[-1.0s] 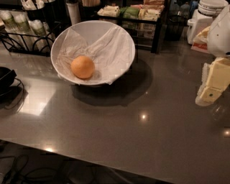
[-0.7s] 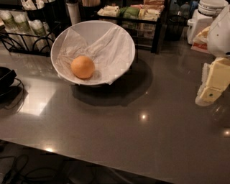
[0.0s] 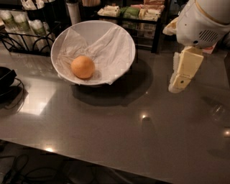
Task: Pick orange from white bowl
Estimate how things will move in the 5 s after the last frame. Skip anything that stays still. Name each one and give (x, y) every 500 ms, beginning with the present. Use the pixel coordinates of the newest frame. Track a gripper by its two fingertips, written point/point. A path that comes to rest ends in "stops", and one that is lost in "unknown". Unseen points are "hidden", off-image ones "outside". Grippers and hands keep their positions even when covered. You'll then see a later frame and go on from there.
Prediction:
robot gripper: (174, 90)/(164, 32) (165, 86)/(155, 25) (148, 82)/(139, 27) (129, 78)/(123, 29) (121, 79)/(119, 32) (105, 75)/(105, 32) (97, 76)/(98, 33) (88, 76)/(90, 34) (87, 76)/(89, 35) (87, 76)/(89, 39) (86, 77)/(88, 43)

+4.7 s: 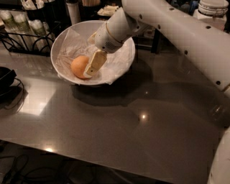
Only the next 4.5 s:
orange: (83, 67) (83, 67) (83, 67) (83, 67) (83, 66) (83, 65) (84, 65) (84, 65) (86, 59) (87, 53)
robot gripper: (87, 75)/(89, 41) (85, 77)/(88, 45) (83, 79)/(87, 49) (82, 80)/(85, 52) (81, 79)/(84, 55) (80, 77)/(83, 57) (81, 77)/(83, 56) (82, 76)/(84, 56) (84, 72)/(85, 50) (86, 67)/(86, 44)

